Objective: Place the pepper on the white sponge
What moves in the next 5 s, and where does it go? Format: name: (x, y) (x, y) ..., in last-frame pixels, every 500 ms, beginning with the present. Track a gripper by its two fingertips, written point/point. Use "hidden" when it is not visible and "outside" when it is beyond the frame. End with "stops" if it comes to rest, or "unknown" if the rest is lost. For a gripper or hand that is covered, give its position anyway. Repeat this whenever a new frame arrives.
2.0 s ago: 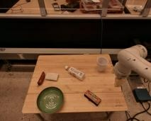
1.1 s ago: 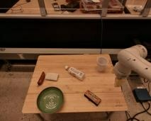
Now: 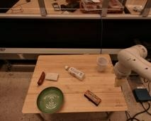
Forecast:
robot's right gripper: (116, 86)/(112, 72) (111, 79)/(104, 67) (91, 67)/(82, 59) (79, 67)/(67, 62) (78, 67)/(67, 62) (76, 66)/(65, 61) (59, 61)/(46, 59) (51, 65)/(37, 64) (47, 68)/(33, 69) (45, 70)/(32, 72) (44, 73)/(31, 74)

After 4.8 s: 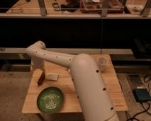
dark red pepper: (42, 78) (42, 78) (42, 78) (42, 79) (42, 79) (41, 79) (40, 79) (38, 81) (37, 81) (39, 77) (43, 71)
robot's right gripper: (44, 72)/(31, 73) (44, 74)/(31, 75) (45, 75)/(32, 77) (45, 76)/(32, 79) (45, 77)/(32, 79) (43, 77)/(30, 79) (43, 77)/(31, 80) (39, 79)/(34, 80) (37, 80)/(35, 81) (37, 77)/(35, 77) (42, 70)/(40, 70)

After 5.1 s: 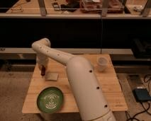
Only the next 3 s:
dark red pepper: (43, 70) (46, 71) (49, 72) (53, 73) (51, 76) (50, 76) (50, 76)
robot's right gripper: (43, 69)/(42, 69) (50, 69)/(49, 69) (52, 70)/(51, 70) (52, 72)/(51, 72) (51, 74)/(49, 74) (51, 75)/(47, 75) (54, 74)/(43, 74)

